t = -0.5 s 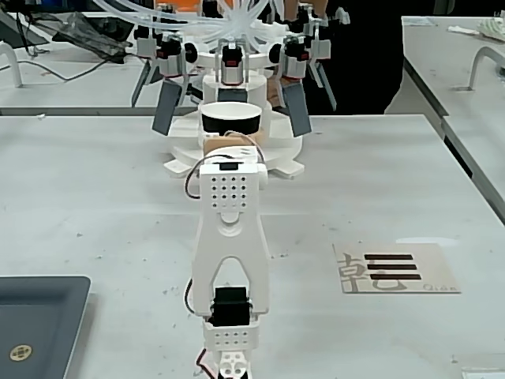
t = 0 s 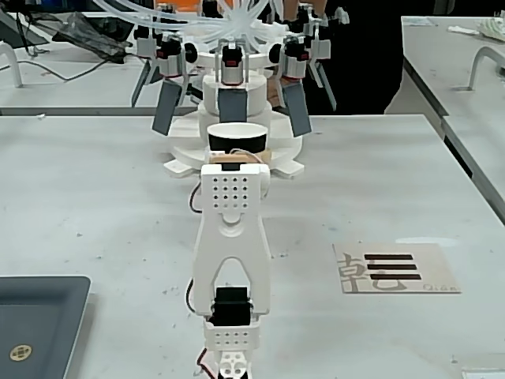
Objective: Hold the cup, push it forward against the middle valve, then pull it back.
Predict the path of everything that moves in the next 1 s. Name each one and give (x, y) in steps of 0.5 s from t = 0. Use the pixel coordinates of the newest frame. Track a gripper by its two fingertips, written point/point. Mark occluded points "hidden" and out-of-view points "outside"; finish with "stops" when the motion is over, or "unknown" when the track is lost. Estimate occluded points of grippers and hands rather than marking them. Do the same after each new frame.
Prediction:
black and white paper cup: (238, 147) (238, 140) (238, 137)
white robot gripper: (209, 153)/(268, 151) (208, 146)/(268, 143) (210, 141)/(267, 140)

